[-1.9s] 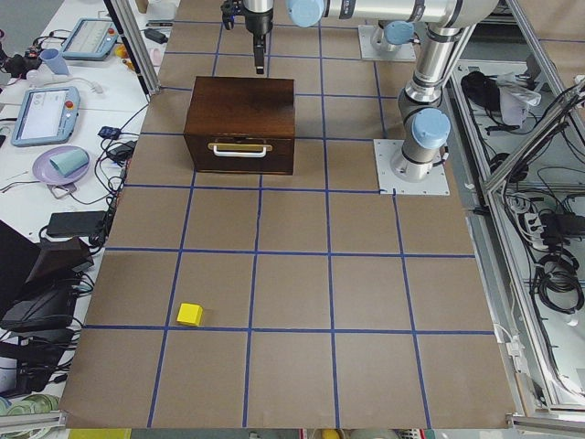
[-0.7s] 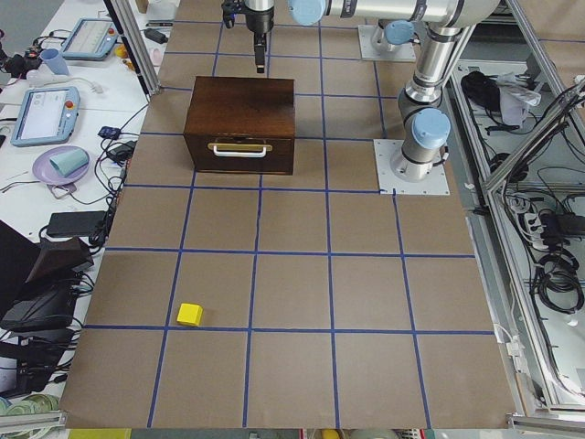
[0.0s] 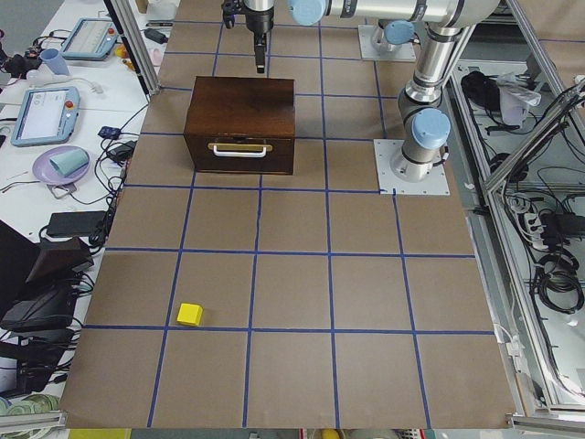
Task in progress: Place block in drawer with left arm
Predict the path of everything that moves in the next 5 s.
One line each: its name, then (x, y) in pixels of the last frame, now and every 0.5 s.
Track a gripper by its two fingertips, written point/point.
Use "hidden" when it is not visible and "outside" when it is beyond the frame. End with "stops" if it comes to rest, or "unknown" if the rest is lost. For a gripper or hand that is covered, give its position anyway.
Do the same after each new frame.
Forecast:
robot's left gripper: (261, 73)/(261, 54) (261, 73)/(261, 54) (261, 73)/(261, 54) (260, 73)/(261, 54) (260, 73)/(261, 54) (260, 73)/(260, 54) (253, 83)/(255, 62) (240, 123)/(243, 101) (230, 158)/(234, 133) (230, 177)/(233, 150) (231, 177)/(233, 149)

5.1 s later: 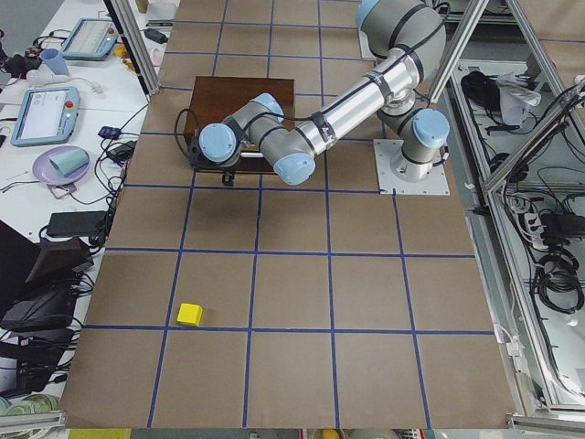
wooden drawer with white handle: (240, 130) (240, 130) (240, 130) (240, 130) (240, 130) (240, 133) (240, 136) (240, 139) (240, 143) (240, 146) (240, 149)
robot's left gripper: (232, 176)/(234, 149) (235, 176)/(235, 149) (237, 175)/(237, 149) (237, 174)/(237, 148) (237, 173)/(238, 150) (239, 174)/(239, 156) (241, 180)/(242, 162) (243, 183)/(244, 165) (245, 187)/(246, 169) (245, 190)/(247, 172) (247, 195)/(249, 177)

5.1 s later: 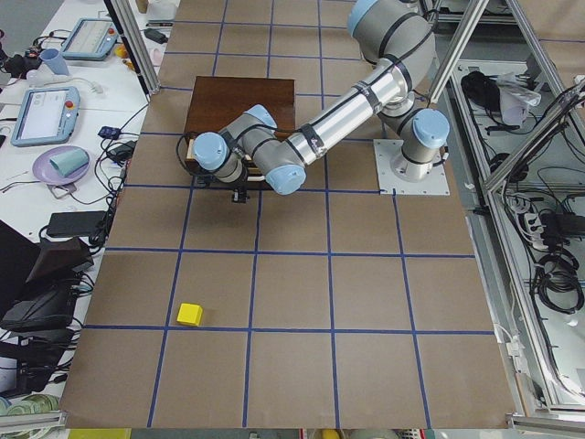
robot's left gripper: (247, 196)/(249, 178) (247, 201)/(249, 183) (247, 203)/(249, 185) (248, 206)/(250, 188) (249, 209)/(251, 191) (249, 210)/(251, 191) (248, 211)/(250, 184) (247, 207)/(249, 180) (227, 213)/(230, 186) (207, 238)/(210, 209) (193, 272)/(196, 243)

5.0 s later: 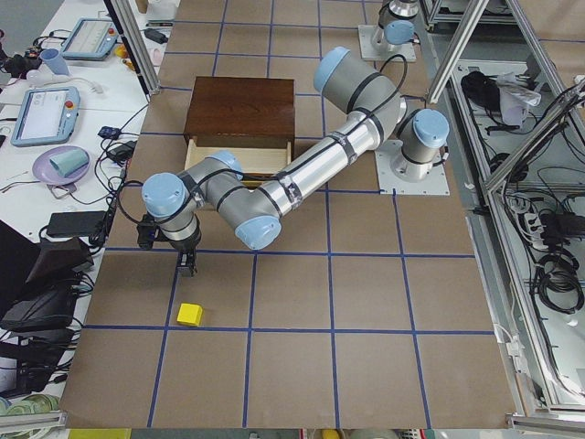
yellow block: (189, 315) (189, 315) (189, 315) (189, 315) (189, 315) (189, 315) (190, 310) (191, 305) (203, 274) (218, 239) (224, 203)
robot's left gripper: (194, 271)/(197, 241) (188, 299)/(192, 269) (190, 322)/(195, 291) (185, 329)/(192, 300) (183, 328)/(191, 299) (183, 324)/(190, 303) (183, 322)/(189, 305) (182, 315)/(188, 297) (194, 286)/(200, 267) (215, 249)/(220, 230) (215, 201)/(220, 185)

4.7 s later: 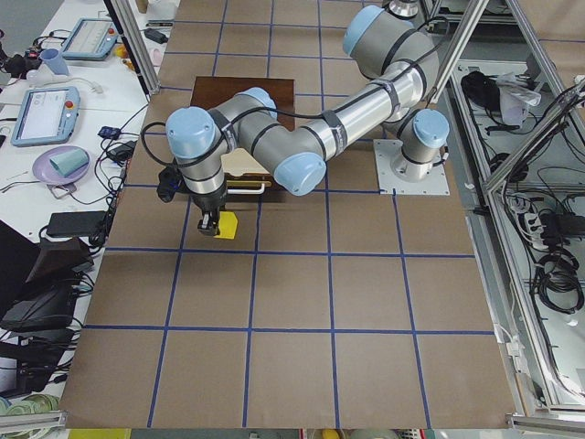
yellow block: (224, 225) (224, 189) (225, 154) (231, 151) (238, 157) (241, 161) stops
robot's left gripper: (217, 230)/(222, 213) (216, 187)/(220, 171) (219, 156)/(221, 141) (230, 155)/(231, 142) (237, 164)/(238, 151) (238, 166)/(239, 151) (236, 165)/(238, 143) (248, 140)/(249, 117) (266, 111)/(267, 88) (272, 101)/(273, 79) (271, 82)/(269, 62)

